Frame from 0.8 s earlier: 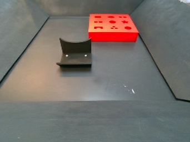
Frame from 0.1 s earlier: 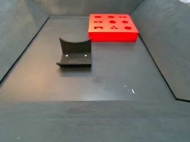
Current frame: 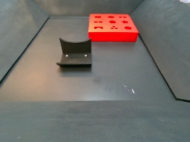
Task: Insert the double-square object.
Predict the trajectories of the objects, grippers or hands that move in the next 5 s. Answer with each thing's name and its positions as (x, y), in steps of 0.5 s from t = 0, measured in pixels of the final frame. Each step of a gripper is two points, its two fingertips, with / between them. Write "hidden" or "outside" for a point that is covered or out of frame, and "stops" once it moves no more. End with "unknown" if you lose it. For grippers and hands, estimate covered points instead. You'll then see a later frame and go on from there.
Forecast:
gray-blue double-square peg: hidden (99, 3) (98, 5) (97, 6) (97, 8) (97, 8) (98, 8) (99, 8) (98, 9) (97, 10) (97, 13)
robot gripper: outside outside outside outside outside outside outside outside (93, 1)/(103, 1) (92, 3)/(102, 3) (92, 10)/(102, 9)

